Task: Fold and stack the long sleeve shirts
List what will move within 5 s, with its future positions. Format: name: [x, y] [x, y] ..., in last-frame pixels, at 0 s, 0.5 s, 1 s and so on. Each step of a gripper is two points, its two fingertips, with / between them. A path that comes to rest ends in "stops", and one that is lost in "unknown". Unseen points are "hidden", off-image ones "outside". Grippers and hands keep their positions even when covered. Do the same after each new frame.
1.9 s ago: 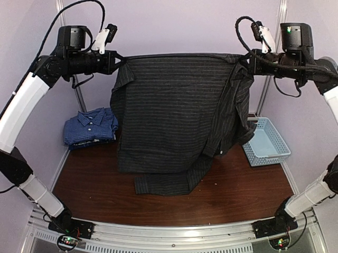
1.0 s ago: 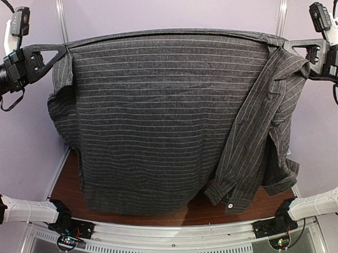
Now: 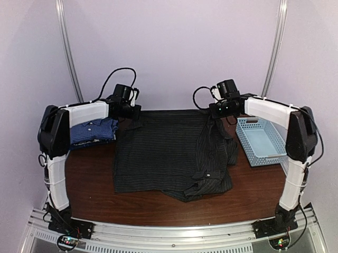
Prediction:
left gripper: [140, 111]/[140, 113] [133, 110]/[130, 112] [133, 118]/[132, 122] [142, 136]/[141, 140] [146, 149]/[145, 154] [143, 152]/[142, 156] [140, 151]/[139, 154] [139, 146]/[138, 150] [139, 142]/[138, 146] stops
right gripper: [209, 110]/[210, 113] [210, 113]/[213, 115] [217, 119]/[219, 122] [213, 133]/[215, 137] [213, 126]/[214, 130] [212, 126]/[213, 129] [209, 132]/[211, 136] [208, 149]/[211, 154] [206, 165]/[210, 170] [206, 169]/[209, 173] [206, 163]/[208, 167]

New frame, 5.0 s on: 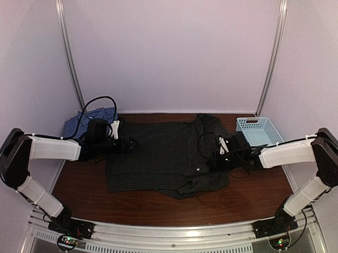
left gripper: [139, 142]/[137, 146] [138, 141]/[137, 145] [138, 141]/[136, 145] [138, 145]/[136, 149] [137, 156]/[136, 160] [136, 164]/[135, 168] [134, 165]/[132, 169] [135, 159]/[133, 163] [138, 155]/[136, 159] [140, 156]/[138, 160] [146, 160]/[143, 164]
right gripper: [206, 163]/[208, 167] [206, 123]/[208, 126] [209, 115]/[211, 118] [214, 123]/[217, 127] [216, 142]/[219, 148] [215, 151]/[218, 156] [220, 151]/[222, 155] [218, 152]/[221, 157] [205, 161]/[210, 167] [190, 177]/[194, 183] [177, 191]/[182, 196]

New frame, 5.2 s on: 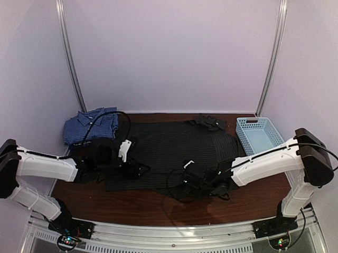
left gripper: [151, 168]/[147, 172] [170, 199]/[155, 206] [190, 202]/[177, 209] [181, 203]/[172, 208] [179, 202]/[173, 205] [193, 187]/[193, 189] [195, 161]/[194, 164] [194, 155]/[193, 158] [194, 155]/[193, 158] [194, 155]/[192, 157] [189, 156]/[186, 159]
right gripper: [176, 191]/[182, 197] [194, 178]/[197, 182] [201, 177]/[203, 180] [201, 177]/[203, 180] [202, 177]/[204, 180] [206, 173]/[209, 178] [214, 167]/[218, 174] [213, 170]/[218, 177] [209, 176]/[214, 182] [206, 178]/[211, 184] [211, 172]/[214, 177]

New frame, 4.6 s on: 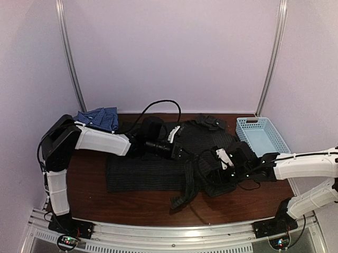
dark pinstriped long sleeve shirt: [172, 158] [172, 158] [173, 158] [173, 158] [174, 158] [174, 158] [174, 157] [175, 158] [176, 163] stops
left gripper: [194, 154]/[192, 157] [187, 156]/[184, 160] [157, 151]/[146, 162] [144, 171]/[133, 179] [138, 189]/[129, 193] [136, 188]/[131, 191] [135, 184]/[131, 186] [134, 187]/[130, 188] [132, 197]/[129, 198] [132, 199]/[129, 200] [135, 189]/[132, 191]
right gripper: [206, 178]/[211, 183] [213, 170]/[215, 174] [221, 164]/[223, 167] [225, 159]/[226, 162] [229, 153]/[230, 157] [230, 151]/[231, 154] [230, 147]/[232, 150] [240, 144]/[241, 147] [254, 147]/[255, 150] [257, 142]/[257, 146] [246, 131]/[247, 134]

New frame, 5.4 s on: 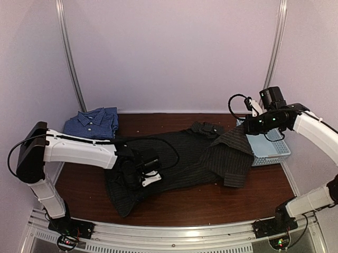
left gripper: [135, 189]/[132, 190] [135, 189]/[132, 190] [133, 184]/[130, 186] [133, 179]/[130, 180] [136, 181]/[129, 184] [139, 183]/[129, 187] [140, 185]/[130, 190] [138, 184]/[128, 189] [147, 172]/[138, 178] [155, 170]/[146, 178] [160, 180]/[150, 186]
right gripper: [243, 124]/[243, 128] [241, 124]/[242, 128] [240, 124]/[241, 127] [239, 124]/[240, 127] [239, 124]/[240, 127] [239, 125]/[240, 128] [237, 127]/[238, 130] [233, 130]/[234, 133] [225, 133]/[227, 136] [227, 128]/[230, 132] [222, 156]/[227, 162]

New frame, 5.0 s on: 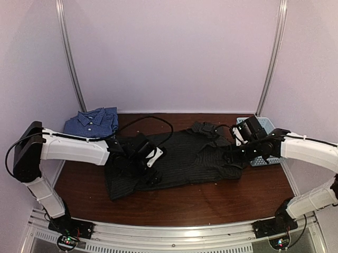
dark pinstriped long sleeve shirt: [173, 160] [173, 160] [173, 160] [173, 160] [173, 160] [174, 162] [175, 162] [175, 162] [175, 163] [175, 166] [175, 171]
left gripper: [160, 180]/[150, 186] [157, 186]/[147, 192] [155, 186]/[145, 192] [146, 188]/[137, 195] [134, 194]/[128, 200] [127, 197]/[124, 201] [124, 196]/[121, 201] [133, 183]/[128, 192] [141, 187]/[135, 194] [135, 194]/[131, 199] [130, 196]/[127, 200]
right gripper: [222, 156]/[227, 162] [222, 167]/[226, 176] [222, 167]/[226, 176] [223, 166]/[226, 174] [229, 169]/[231, 174] [237, 170]/[238, 174] [238, 170]/[240, 175] [228, 170]/[231, 177] [211, 174]/[214, 179] [214, 186]/[216, 190] [213, 197]/[215, 201]

